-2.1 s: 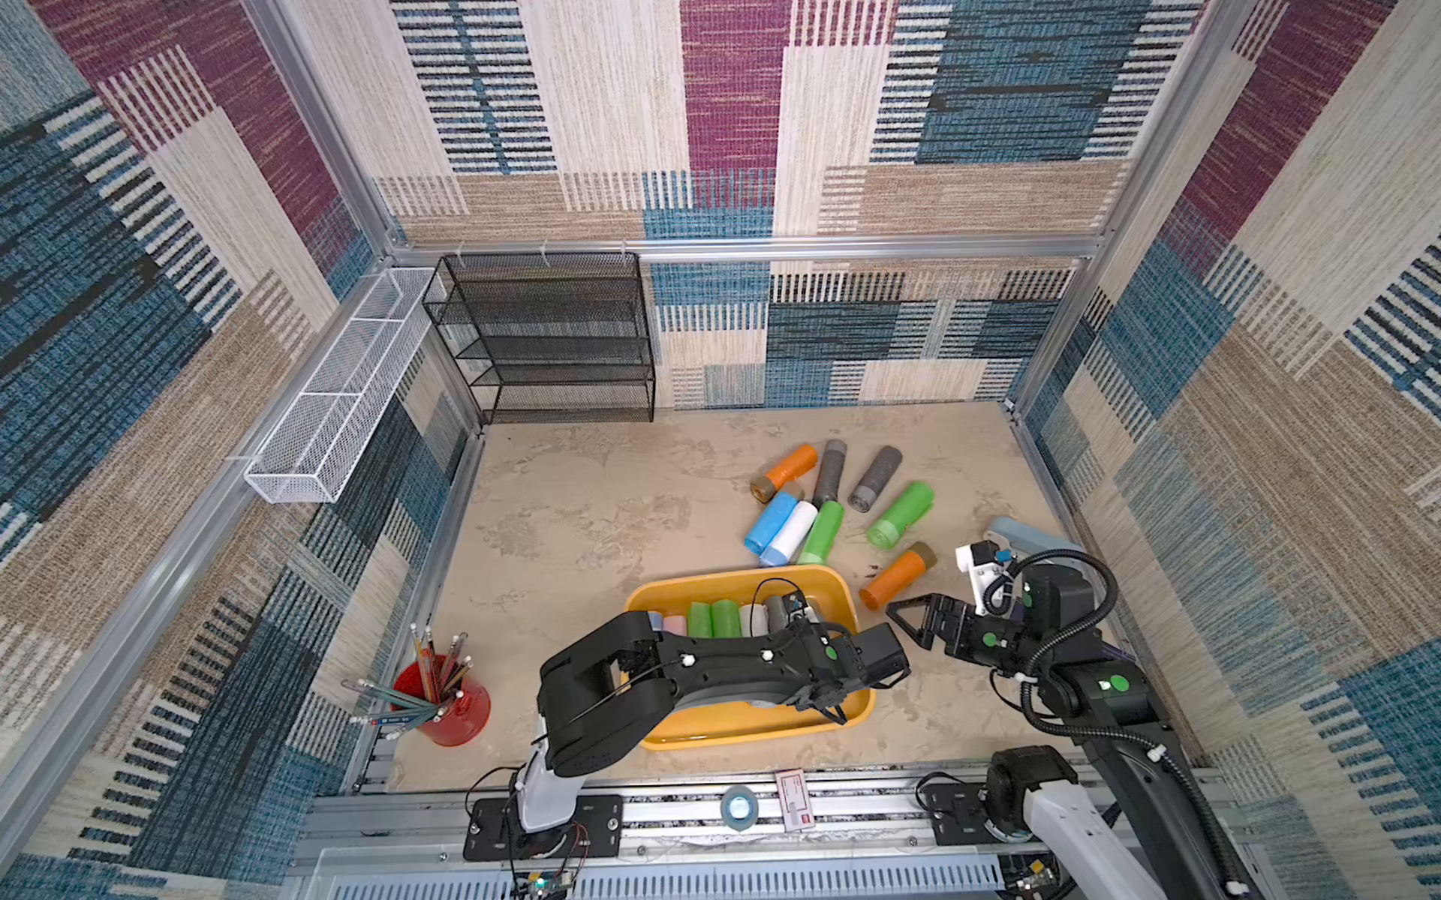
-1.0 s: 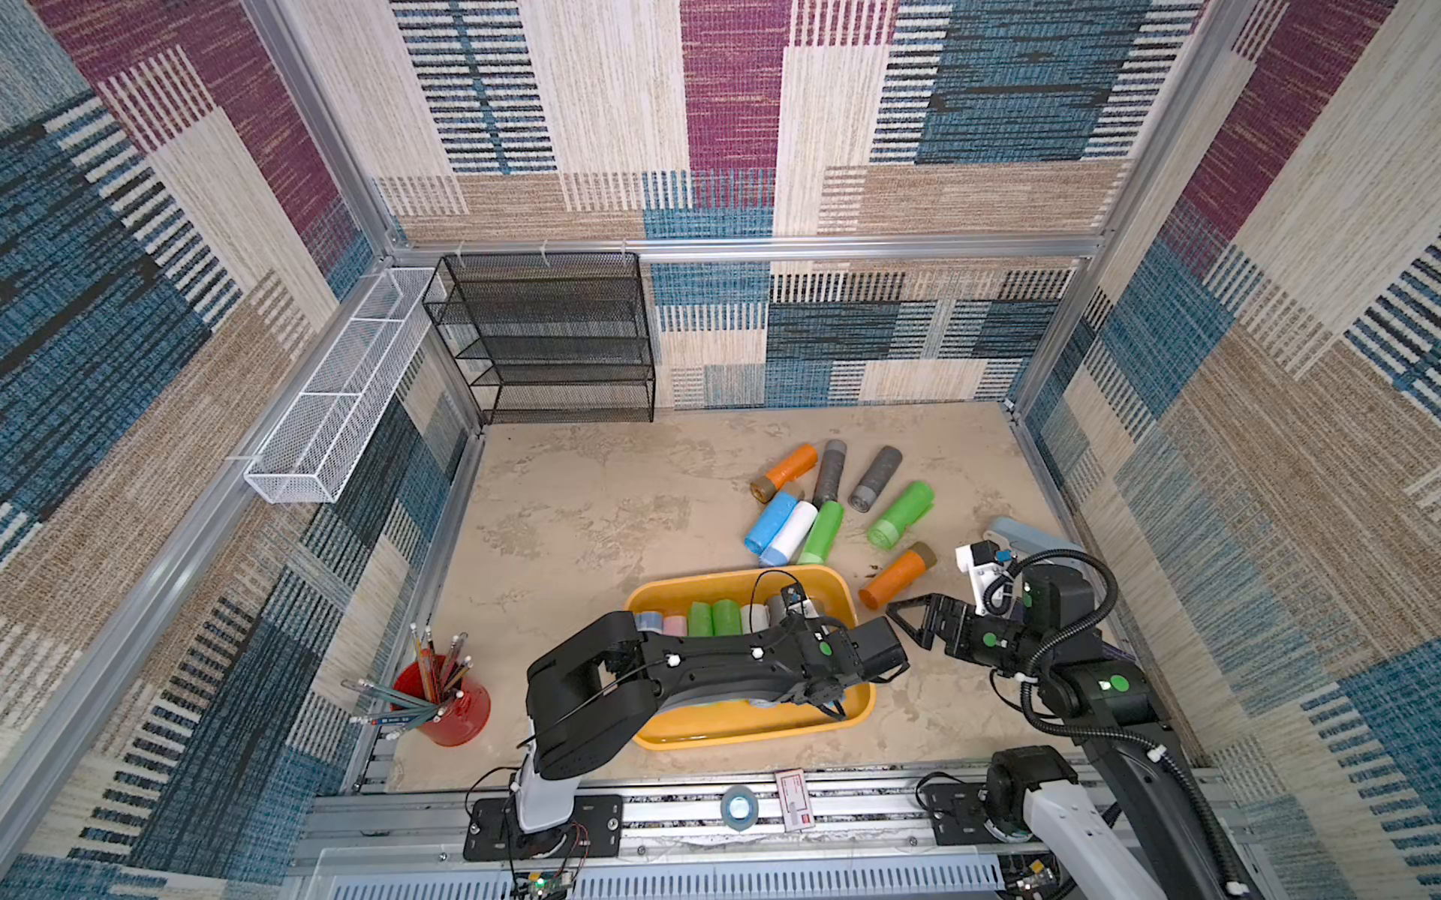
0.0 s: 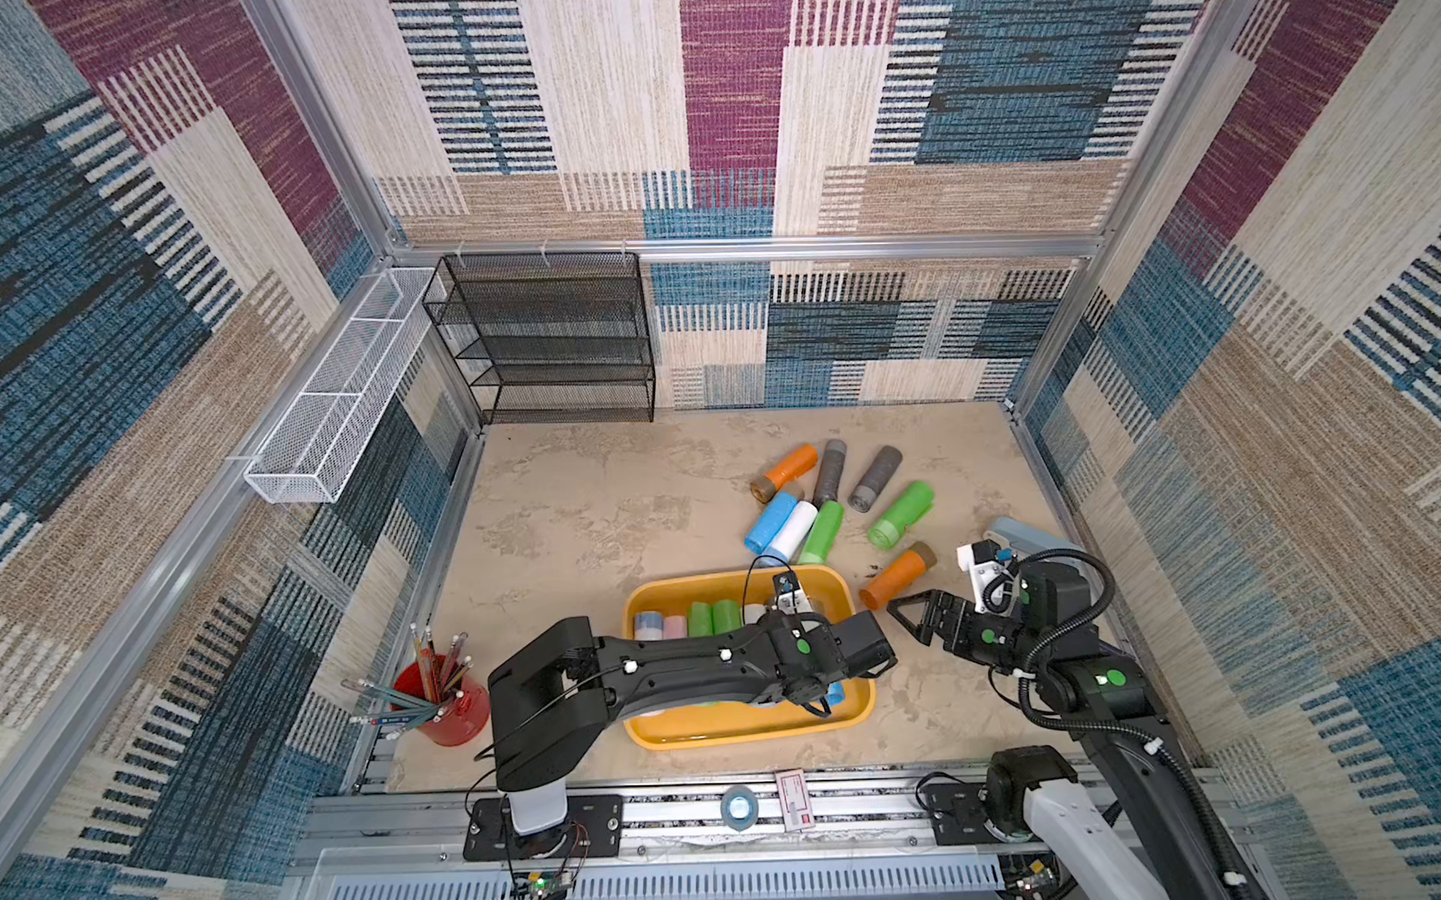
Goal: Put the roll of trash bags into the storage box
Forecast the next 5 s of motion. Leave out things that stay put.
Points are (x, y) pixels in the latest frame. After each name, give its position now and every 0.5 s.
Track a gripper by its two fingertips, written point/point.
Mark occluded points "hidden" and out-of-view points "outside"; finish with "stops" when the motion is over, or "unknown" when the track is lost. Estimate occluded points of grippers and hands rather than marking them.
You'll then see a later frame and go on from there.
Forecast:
orange trash bag roll: (898, 576) (898, 576) (898, 576) (898, 576) (895, 574) (899, 576) (886, 573) (862, 585) (843, 624) stops
robot's left gripper: (801, 655)/(831, 647) (786, 647)/(816, 642) (757, 637)/(797, 647) (738, 635)/(783, 665) (771, 624)/(823, 667) (760, 624)/(813, 668) (721, 625)/(779, 648) (689, 632)/(748, 638) (620, 663)/(680, 659) (599, 673)/(654, 665) (608, 676)/(645, 672)
robot's right gripper: (889, 605)/(927, 621) (890, 600)/(929, 619) (891, 579)/(928, 605) (881, 574)/(914, 599) (879, 569)/(903, 588) (886, 575)/(906, 589) (893, 567)/(911, 574) (858, 588)/(874, 589) (843, 631)/(860, 634) stops

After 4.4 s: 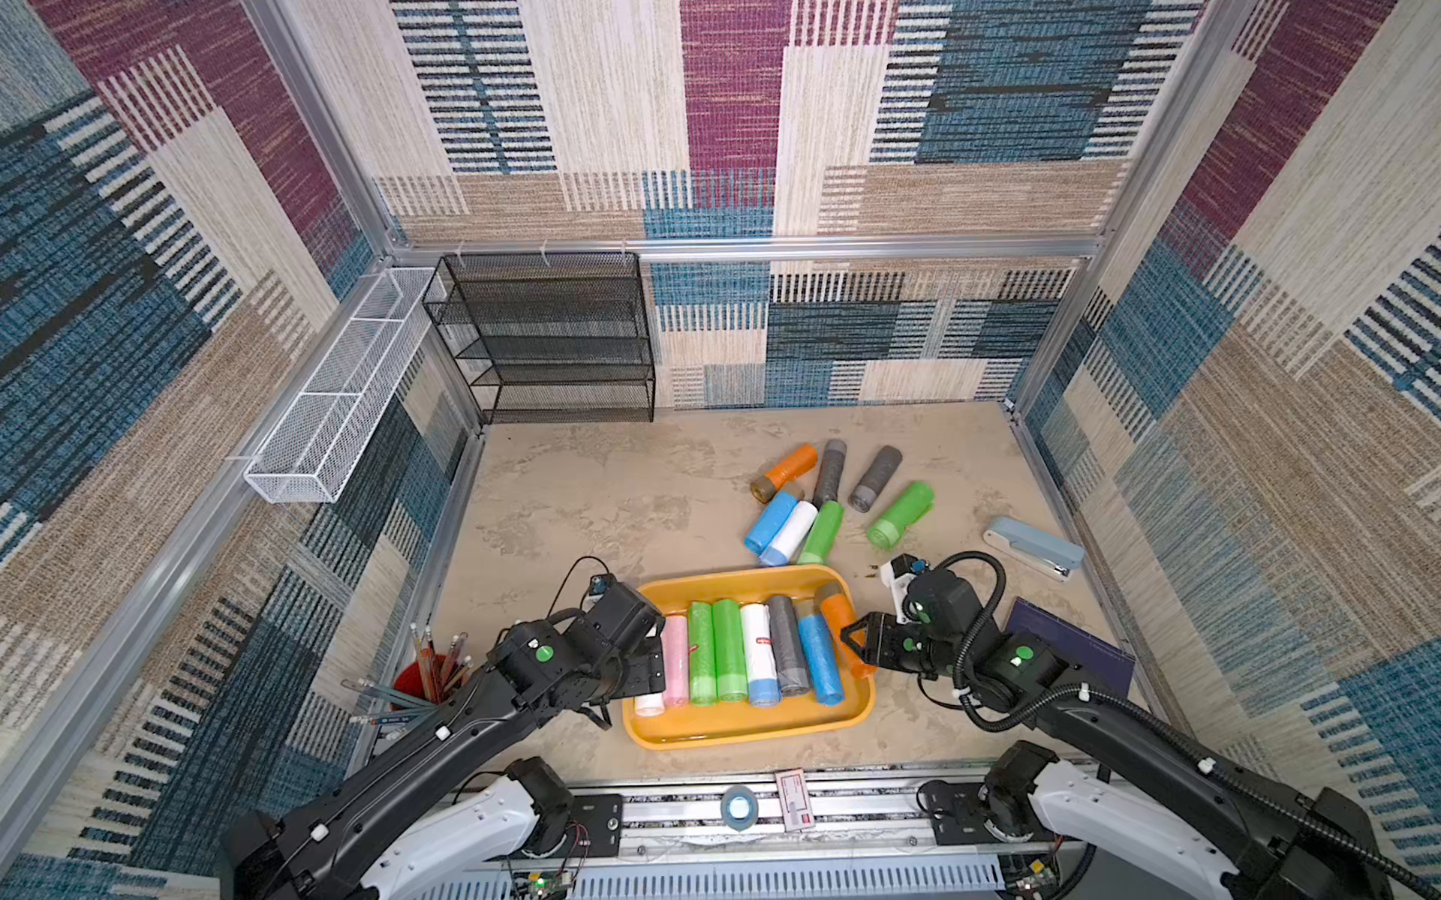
robot's left gripper: (600, 673)/(658, 665) (605, 676)/(646, 671) (626, 667)/(648, 665) (640, 658)/(652, 656) (641, 656)/(652, 655) (641, 655)/(652, 654) (640, 654)/(652, 652) (640, 649)/(651, 648) (646, 637)/(655, 637) (656, 623)/(660, 623) (648, 619)/(659, 619)
robot's right gripper: (842, 634)/(860, 638) (842, 635)/(861, 639) (842, 632)/(862, 637) (850, 625)/(877, 631) (852, 611)/(884, 617) (848, 621)/(866, 624) (850, 628)/(868, 631) (843, 626)/(861, 629) (842, 603)/(869, 609) (867, 560)/(906, 573) (895, 505)/(931, 521)

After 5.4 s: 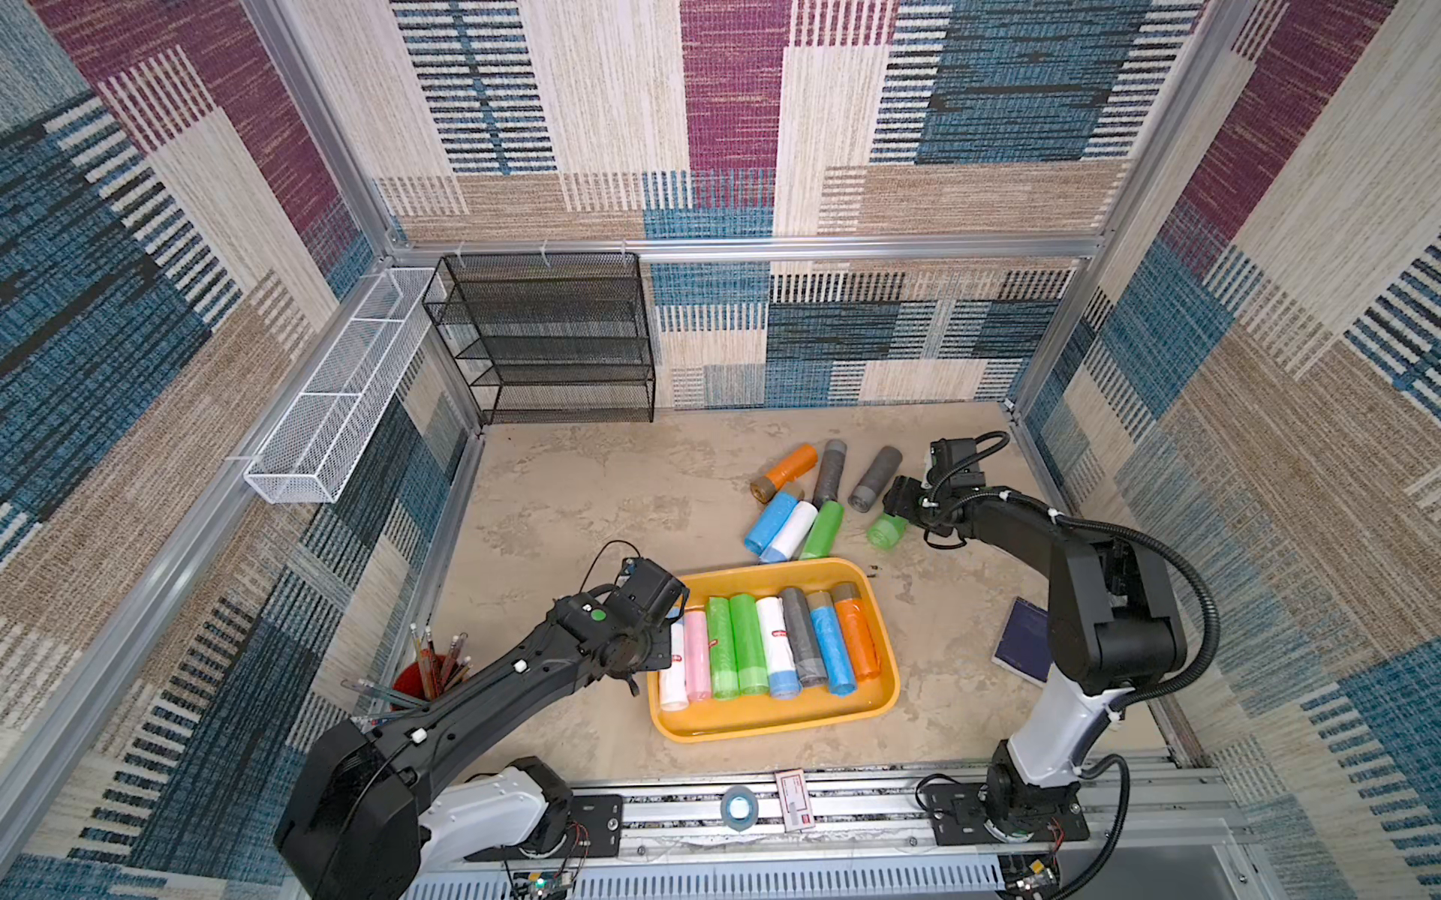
green trash bag roll: (901, 513) (901, 515) (901, 519) (900, 526) (889, 554) (860, 601) (860, 626) (863, 636) stops
robot's left gripper: (638, 647)/(652, 647) (651, 641)/(655, 641) (652, 634)/(656, 634) (643, 622)/(667, 621) (655, 626)/(700, 629) (667, 648)/(711, 658) (677, 656)/(722, 671) stops
robot's right gripper: (886, 498)/(920, 512) (886, 516)/(912, 527) (895, 522)/(909, 527) (897, 532)/(911, 536) (884, 563)/(897, 565) (854, 610)/(866, 613) (856, 634)/(868, 638) (861, 644)/(874, 648) stops

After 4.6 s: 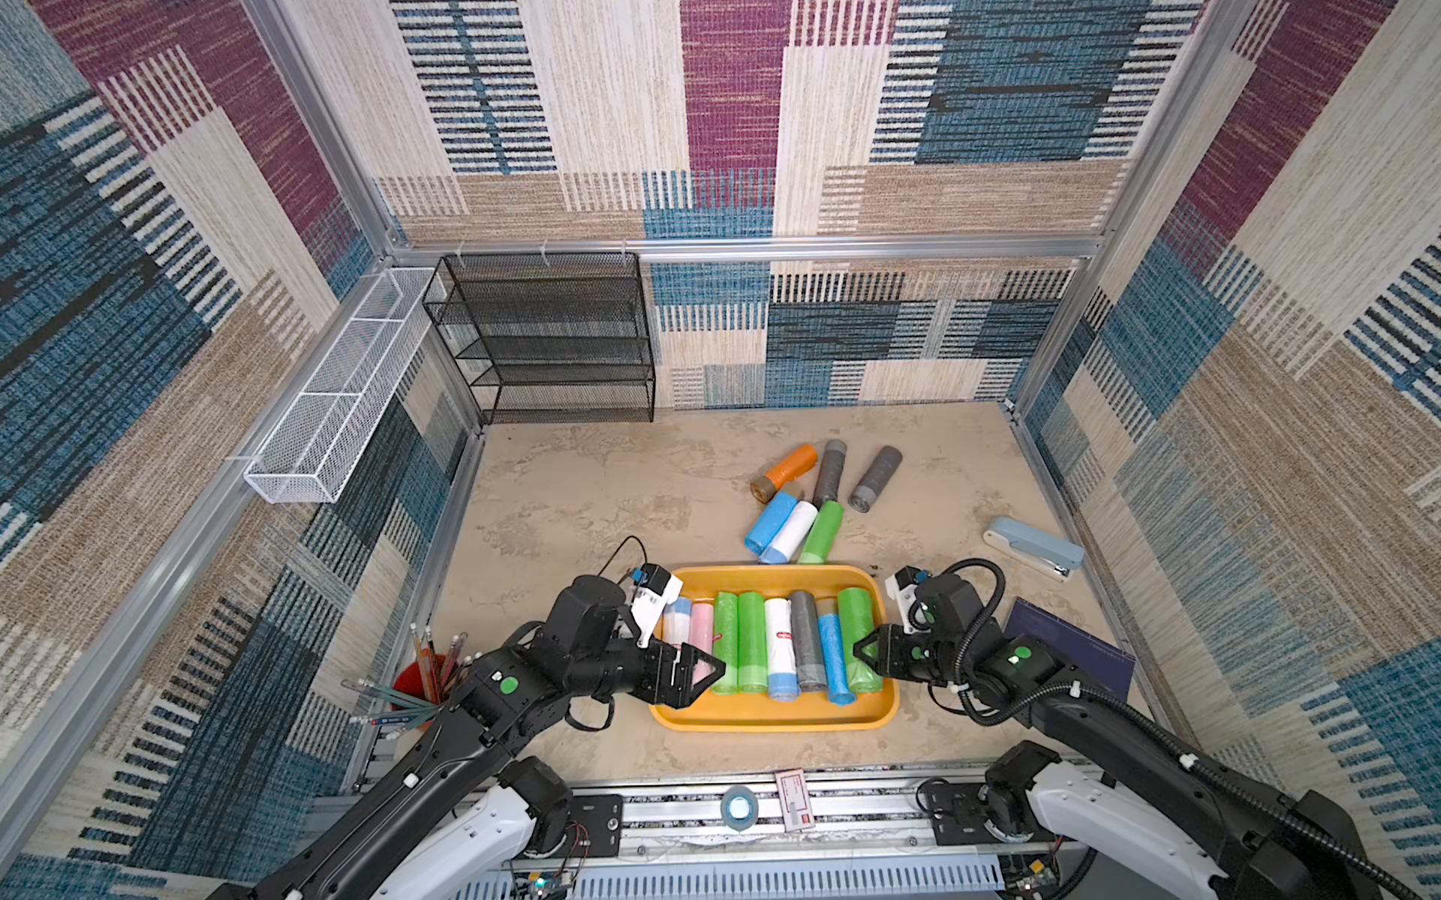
robot's left gripper: (678, 654)/(723, 669) (678, 654)/(723, 669) (678, 654)/(723, 669) (679, 652)/(724, 667) (678, 652)/(724, 667) (678, 652)/(723, 667) (672, 646)/(717, 661) (652, 625)/(697, 630) stops
robot's right gripper: (856, 649)/(870, 652) (856, 649)/(873, 652) (857, 650)/(876, 654) (854, 647)/(879, 652) (852, 642)/(880, 647) (855, 635)/(884, 641) (845, 586)/(888, 594) (872, 511)/(913, 523) (821, 522)/(853, 534) (811, 526)/(840, 539) (815, 525)/(836, 534)

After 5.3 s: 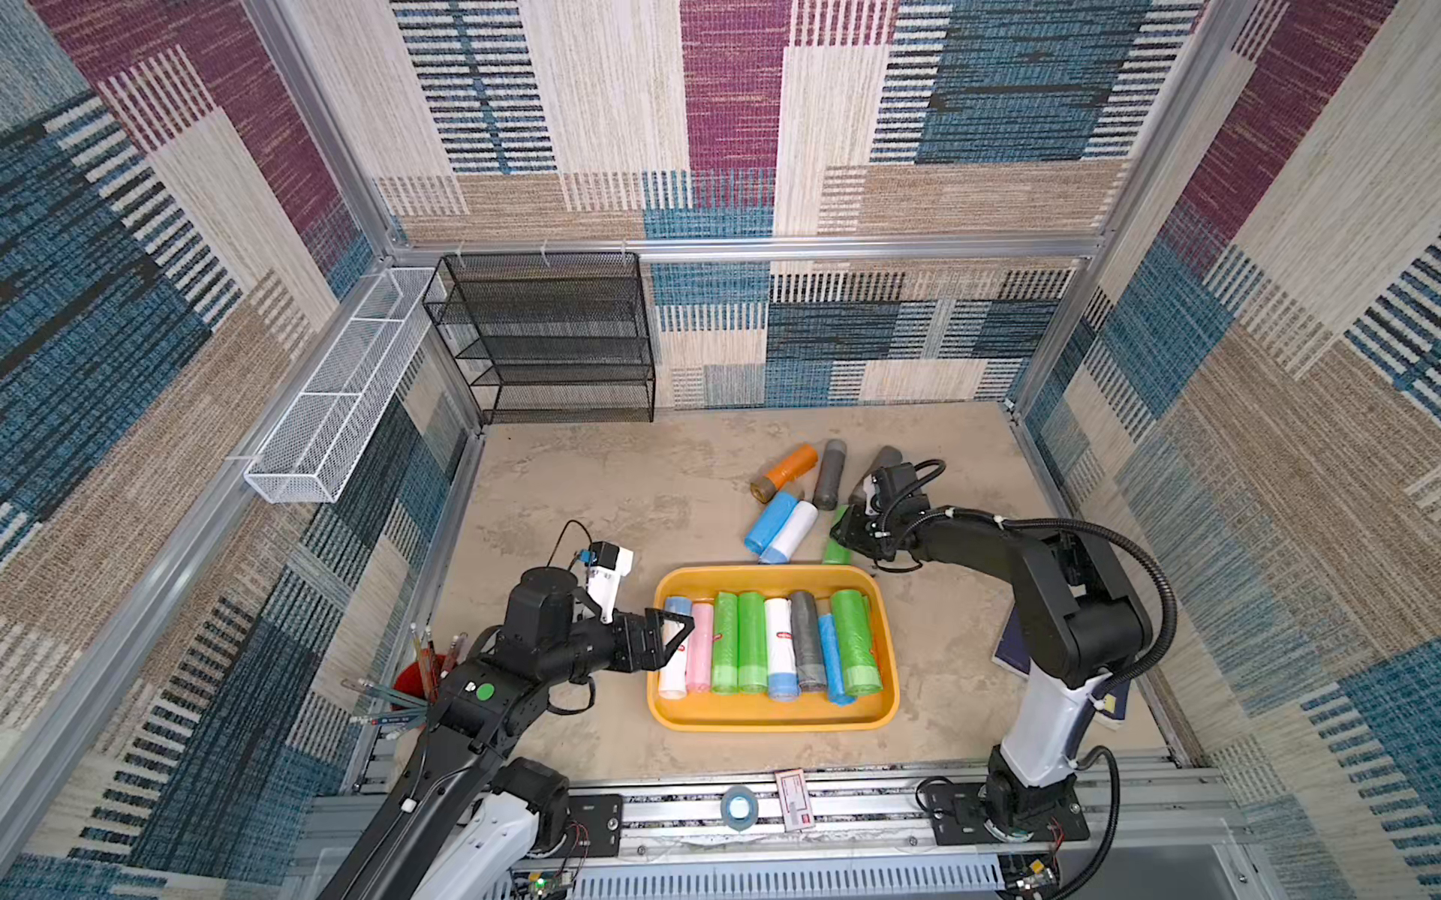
green trash bag roll: (844, 533) (888, 516) (898, 517) (886, 532) (874, 546) (848, 580) (831, 616) (829, 635) stops
robot's right gripper: (833, 530)/(850, 538) (876, 509)/(893, 517) (913, 467)/(933, 473) (895, 479)/(914, 482) (864, 528)/(882, 530) (838, 554)/(855, 556) (817, 600)/(835, 601) (813, 620)/(834, 621) stops

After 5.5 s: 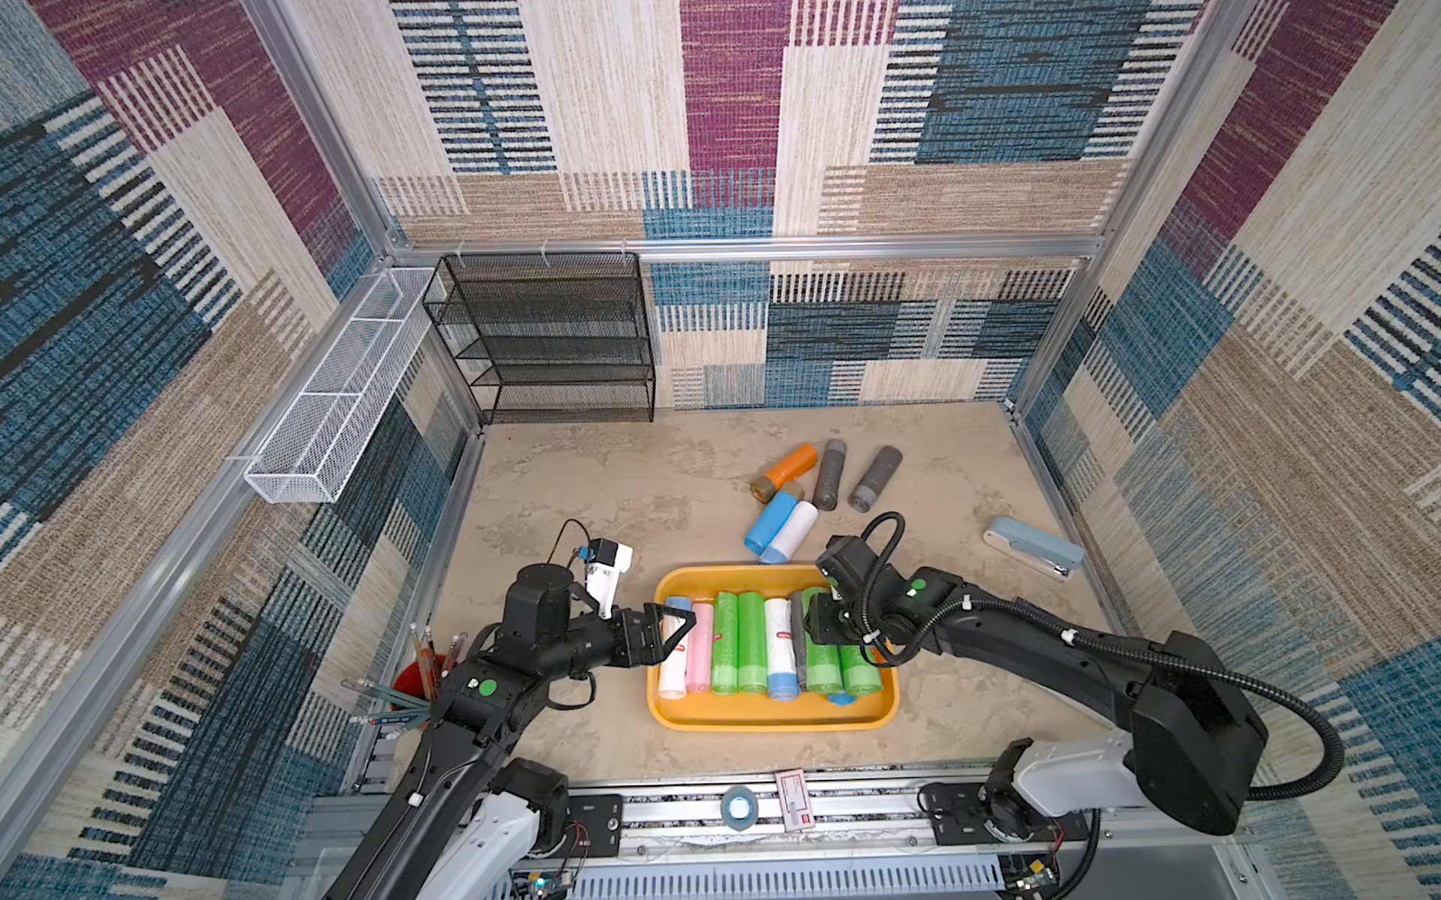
grey trash bag roll: (876, 477) (876, 477) (876, 477) (876, 477) (876, 477) (876, 477) (873, 478) (879, 485) (877, 500) (864, 519) (856, 531)
robot's right gripper: (806, 623)/(832, 623) (807, 617)/(837, 618) (808, 614)/(840, 614) (810, 609)/(842, 611) (836, 538)/(878, 543) (862, 472)/(900, 483) (859, 472)/(893, 483) (867, 483)/(888, 490) (887, 513)/(906, 519) (866, 536)/(885, 539) (816, 553)/(835, 556)

